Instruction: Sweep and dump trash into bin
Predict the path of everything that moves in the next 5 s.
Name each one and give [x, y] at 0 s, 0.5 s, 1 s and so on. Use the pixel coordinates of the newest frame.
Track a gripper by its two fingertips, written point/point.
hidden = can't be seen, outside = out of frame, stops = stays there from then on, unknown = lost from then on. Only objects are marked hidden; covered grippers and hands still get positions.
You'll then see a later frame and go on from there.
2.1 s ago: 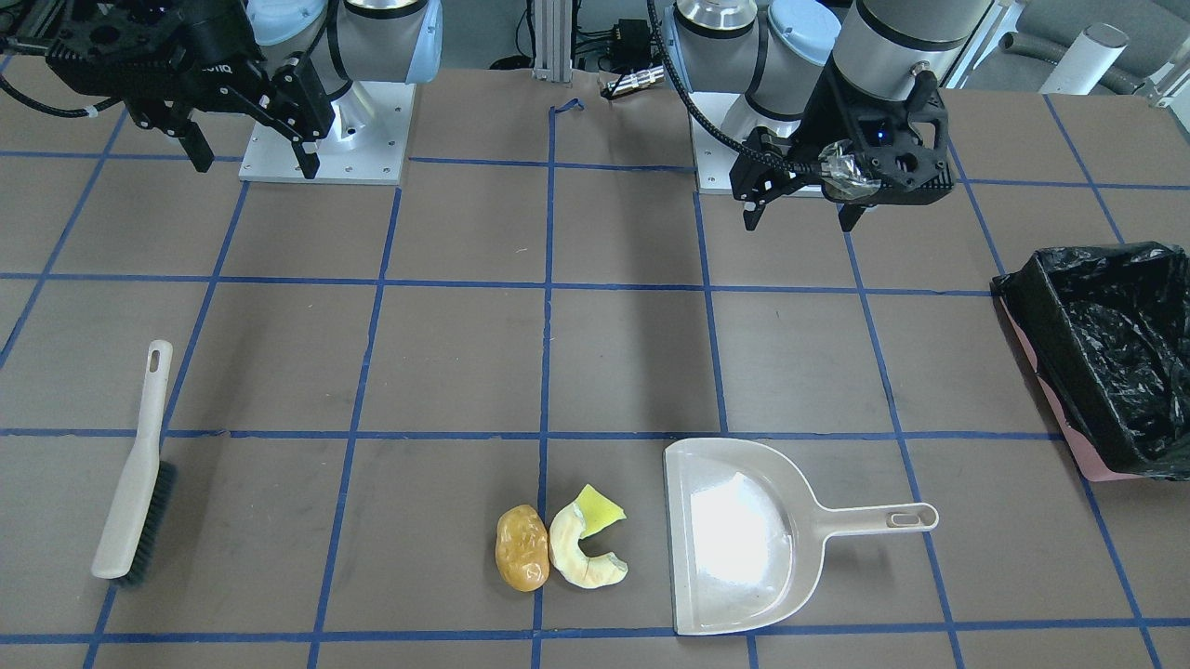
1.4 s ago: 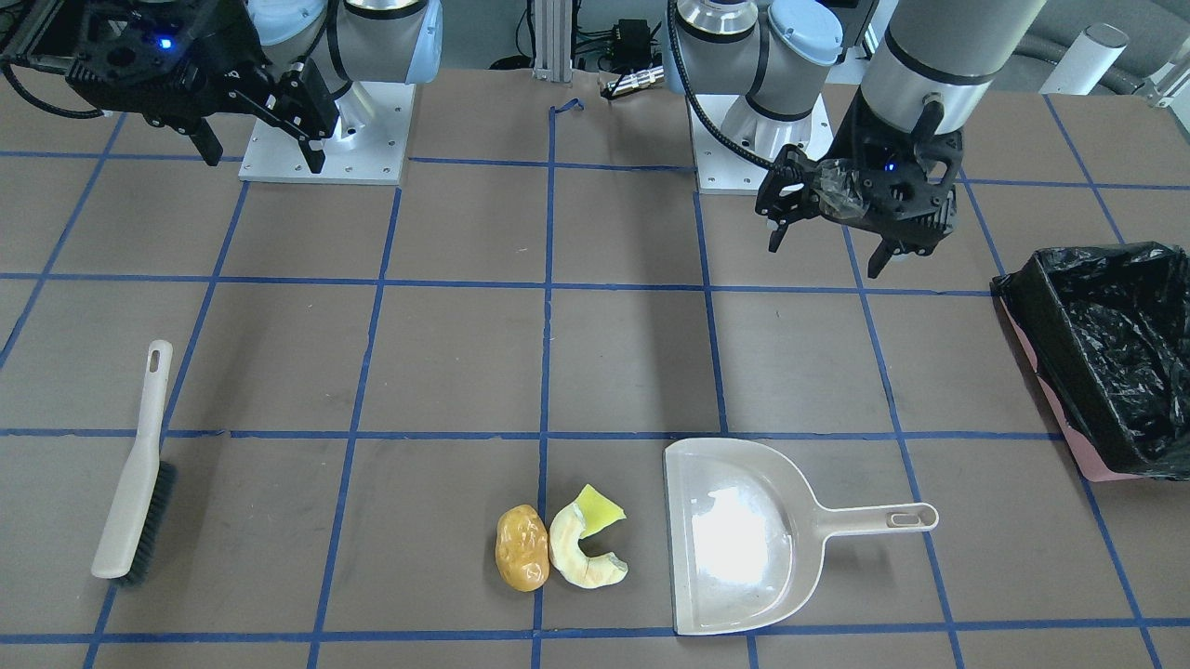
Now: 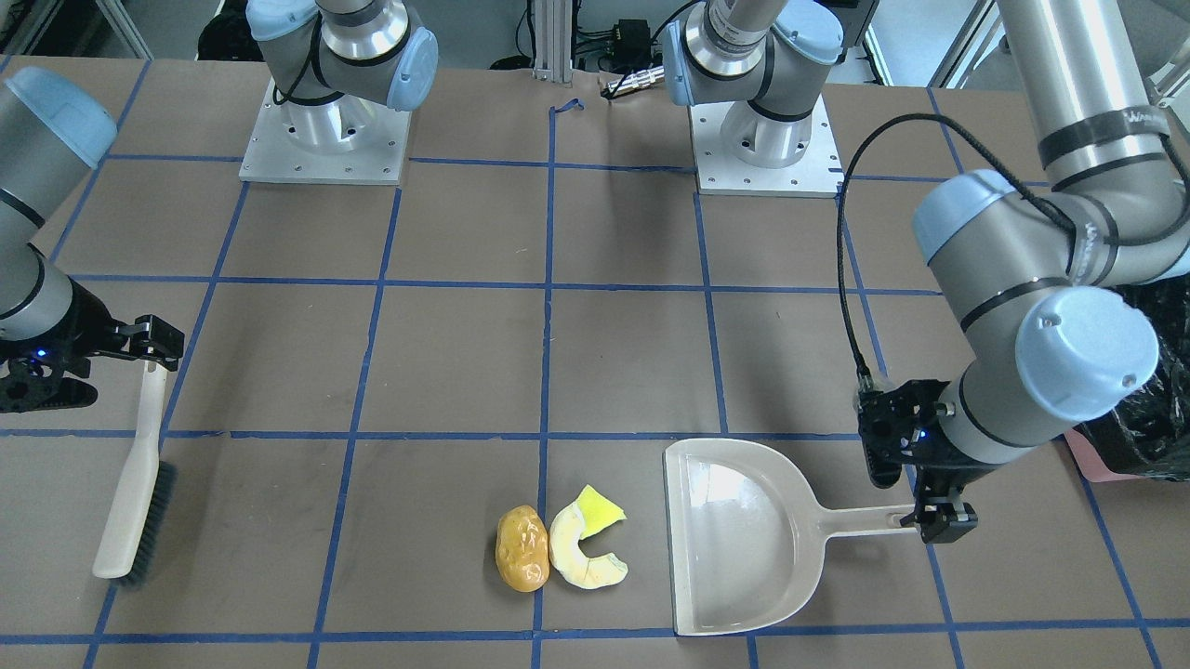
white hand brush: [136, 472] [136, 472] [136, 472] [136, 472] [137, 472] [137, 470] [136, 468] [246, 462] [325, 468] [393, 477] [461, 486]
white dustpan: [762, 533] [762, 533] [762, 533] [762, 533] [761, 533] [754, 531] [746, 528] stops
robot's left gripper: [904, 522]/[886, 444] [912, 545]/[895, 470] [906, 547]/[889, 475] [893, 545]/[879, 475] [884, 536]/[875, 489] [871, 526]/[867, 500] [862, 527]/[857, 501] stops
robot's right gripper: [180, 365]/[99, 372] [200, 369]/[126, 376] [204, 369]/[133, 375] [190, 366]/[149, 369] [180, 366]/[157, 367] [174, 365]/[153, 366] [198, 351]/[176, 351] [291, 337]/[267, 334] [423, 334]/[401, 331] [488, 341]/[468, 337] [510, 363]/[491, 358]

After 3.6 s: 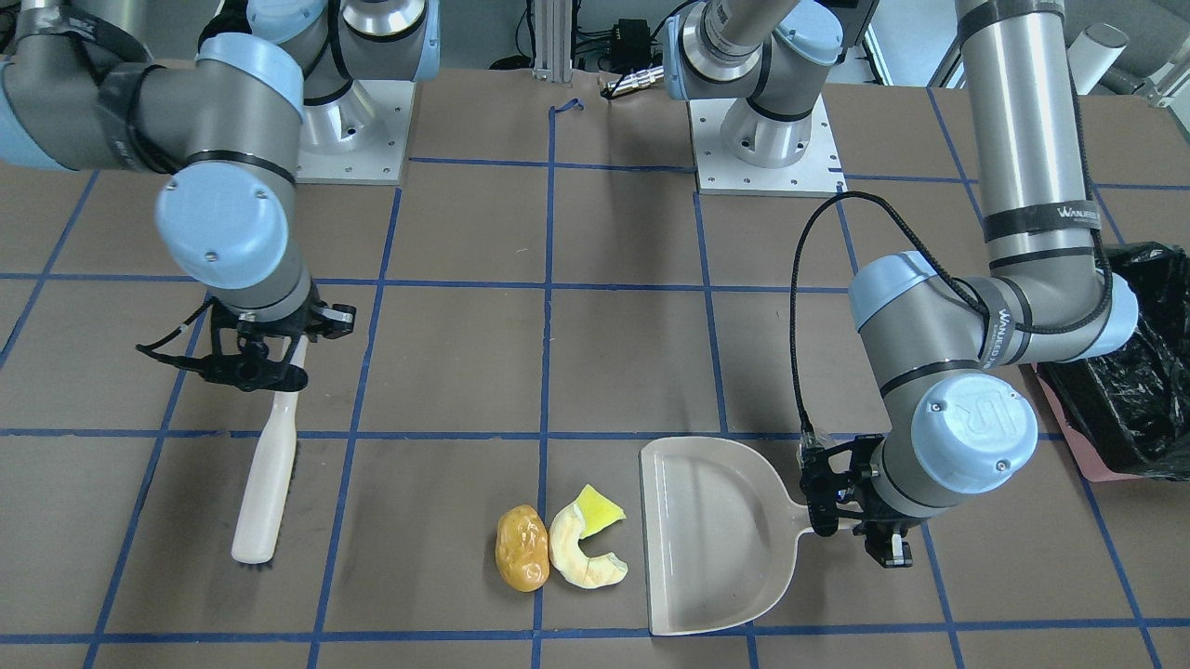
white hand brush: [271, 461] [339, 470] [407, 479] [475, 488] [521, 490] [566, 490] [609, 484] [652, 475] [688, 465] [690, 453] [606, 461]
orange-brown potato: [523, 548] [523, 548] [523, 548] [523, 548] [562, 550] [603, 551] [644, 543] [686, 531] [721, 520] [732, 511] [727, 508]
pale curved peel: [582, 554] [582, 554] [582, 554] [582, 554] [616, 560] [652, 567] [684, 569] [715, 570] [738, 571] stops
yellow sponge piece: [597, 509] [597, 509] [597, 509] [597, 509] [613, 504] [630, 499] [656, 490] [686, 479] [706, 470] stops
robot's right gripper: [316, 333]/[293, 330] [443, 337]/[421, 333] [496, 344]/[475, 340] [512, 366]/[492, 361] [536, 373]/[516, 369] [578, 375]/[559, 373] [632, 369]/[613, 367] [687, 351]/[667, 350] [723, 334]/[703, 332] [725, 331]/[704, 329] [671, 326]/[650, 323]

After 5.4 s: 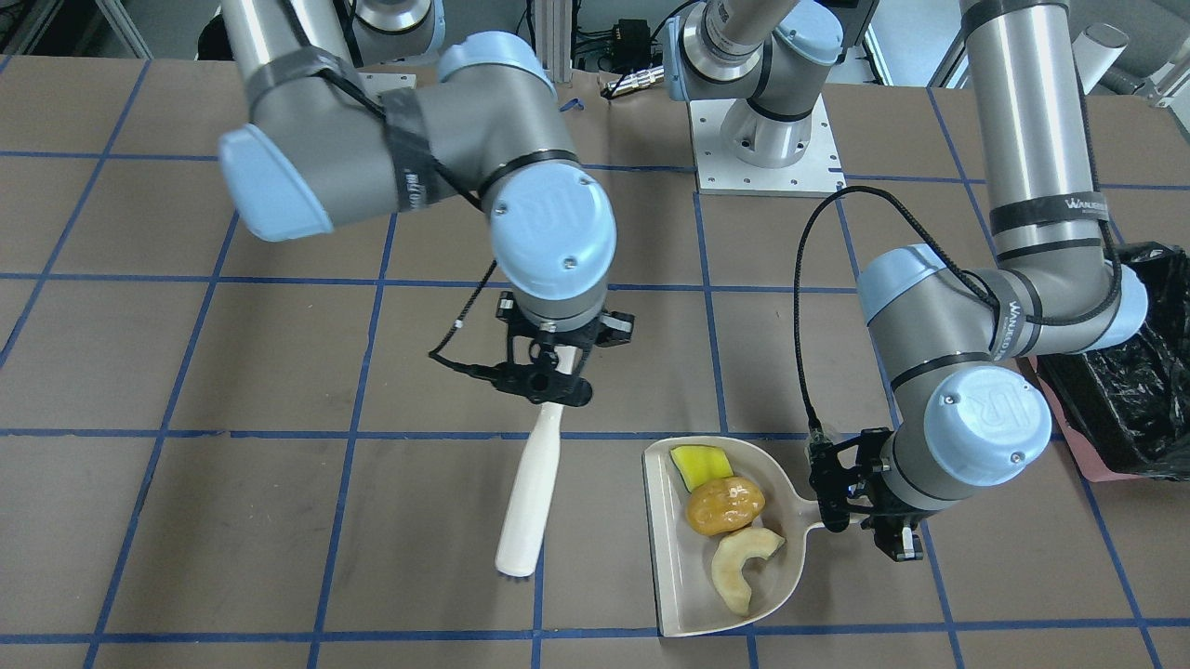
white hand brush: [537, 468] [373, 466] [214, 465] [163, 467] [131, 469] [127, 469] [124, 470] [124, 470] [127, 469] [130, 468] [135, 462]
white dustpan: [742, 531] [797, 504] [858, 473] [995, 388] [1093, 333] [1131, 324] [1168, 316] [1182, 321] [1180, 336] [1179, 351] [1172, 347]
orange-brown potato: [723, 505] [778, 478] [838, 447] [982, 364] [1069, 314] hidden hidden hidden hidden hidden hidden
pale curved peel: [742, 565] [795, 541] [852, 513] [986, 427] [1067, 375] hidden hidden hidden hidden hidden hidden
yellow sponge piece: [701, 465] [753, 436] [810, 404] [946, 324] [1028, 275] hidden hidden hidden hidden hidden hidden
robot's left gripper: [869, 522]/[863, 496] [904, 513]/[898, 486] [990, 487]/[984, 460] [1129, 419]/[1124, 393] outside outside outside outside outside outside outside
robot's right gripper: [566, 332]/[544, 328] [410, 328]/[387, 325] [259, 334]/[235, 333] [182, 353]/[158, 353] [170, 358]/[148, 359] stops

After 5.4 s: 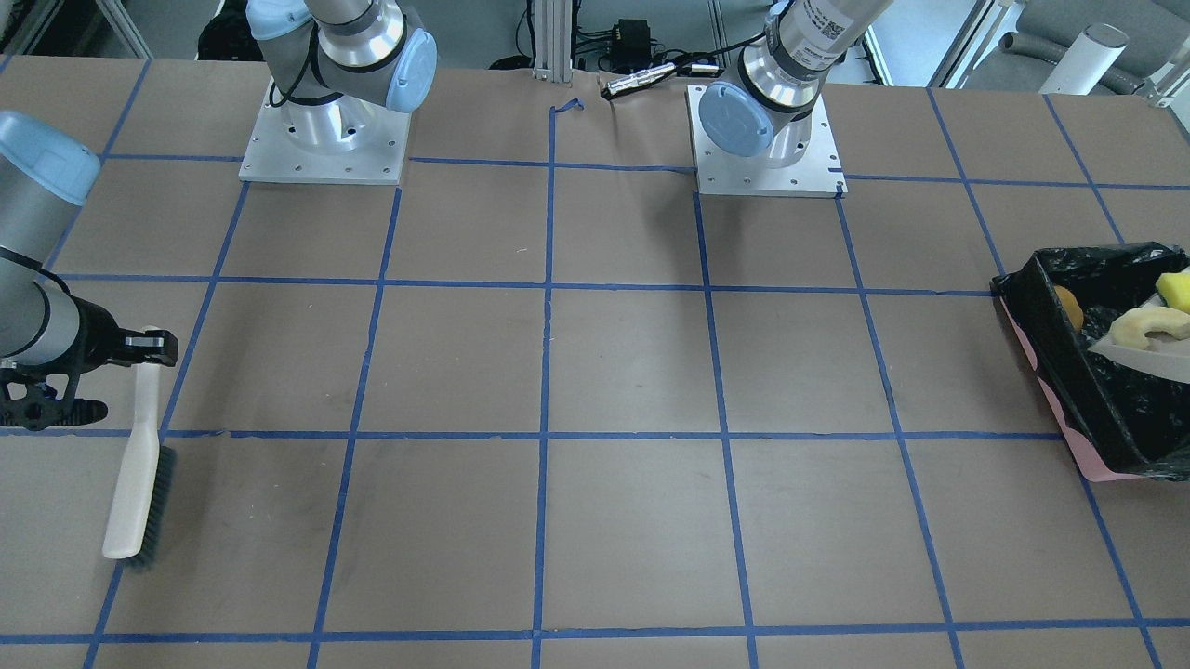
white dustpan: [1166, 342] [1178, 340] [1177, 325] [1176, 309] [1176, 301] [1179, 307] [1178, 307] [1171, 301] [1144, 302] [1116, 303] [1055, 340]
pale curved peel: [1149, 329] [1095, 334] [1090, 334] [1090, 334] [1090, 334] [1090, 334] [1090, 334] [1090, 334] hidden hidden hidden
yellow sponge piece: [1177, 290] hidden hidden hidden [1175, 250] [1151, 277] [1132, 304] [1119, 329] hidden hidden hidden
robot's right gripper: [174, 360]/[143, 361] [179, 360]/[137, 361] [154, 361]/[103, 361] [86, 313]/outside [59, 251]/outside [226, 233]/[121, 223] [293, 187]/[187, 179] [305, 181]/[203, 175] stops

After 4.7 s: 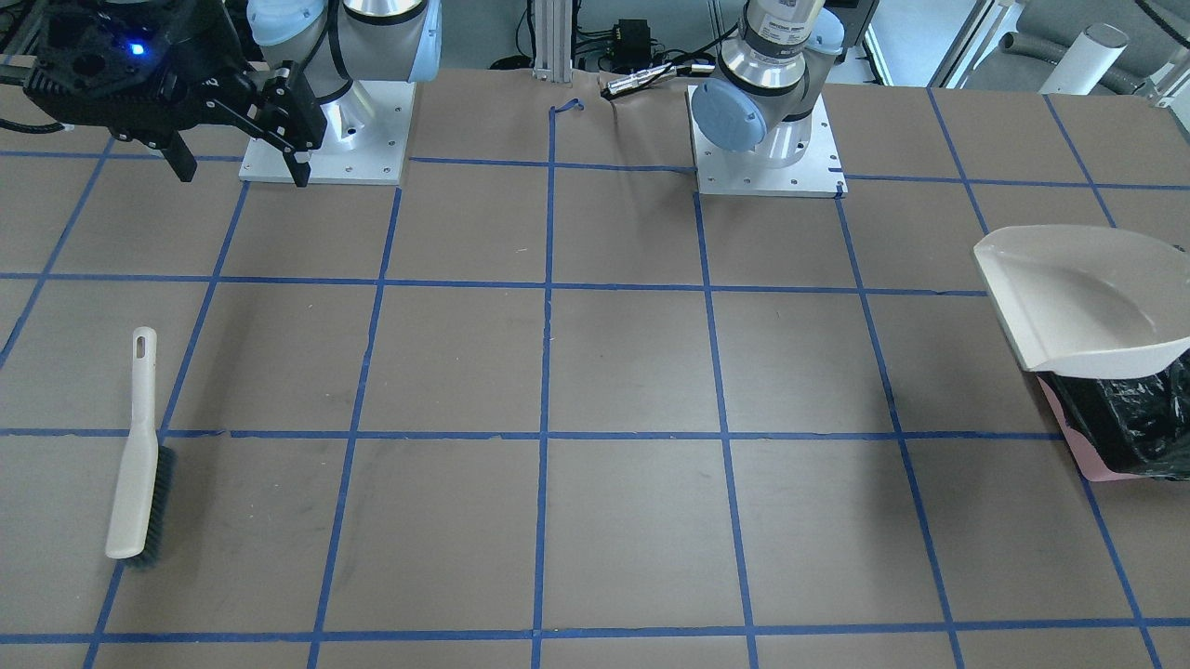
white dustpan: [1104, 303] [1018, 368] [938, 424] [870, 465] [801, 506] [770, 524] stops
robot's left gripper: outside [1155, 388]/[1138, 364] [997, 470]/[986, 443] [926, 514]/[921, 486] [906, 532]/[901, 505] [895, 537]/[891, 510] [891, 536]/[887, 509] [885, 533]/[881, 505] [882, 538]/[876, 501] [868, 511]/[855, 471] [829, 429]/[805, 386]

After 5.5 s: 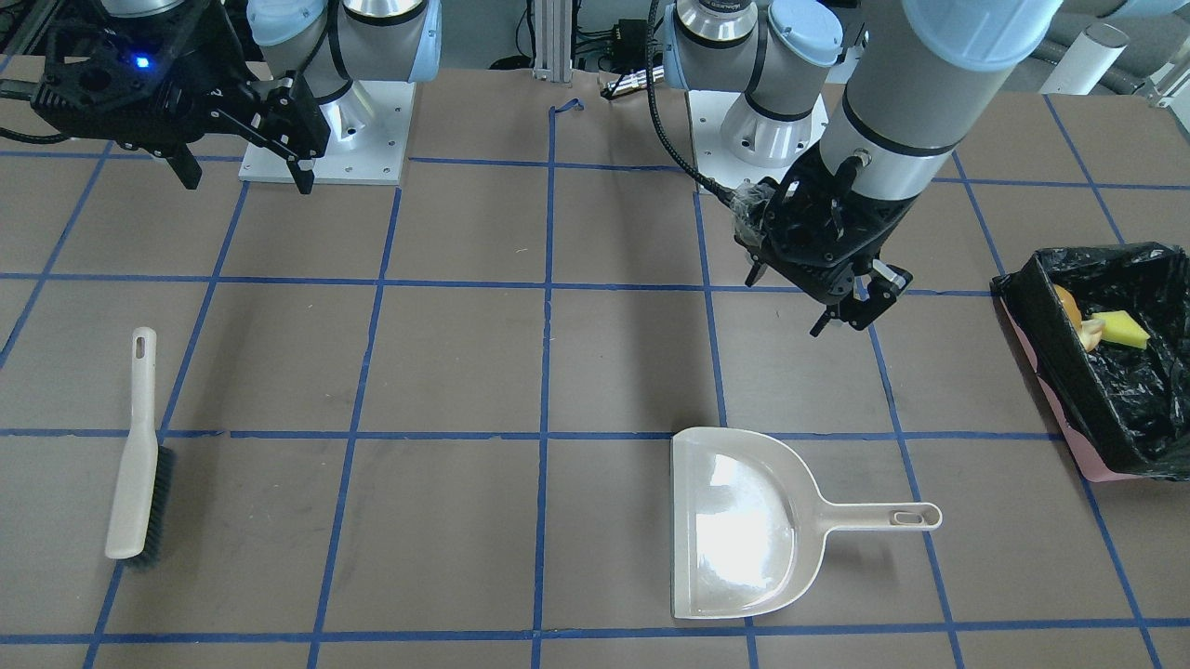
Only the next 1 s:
robot's left gripper: [813, 329]/[755, 285] [822, 284]/[733, 250] [854, 269]/[760, 253]

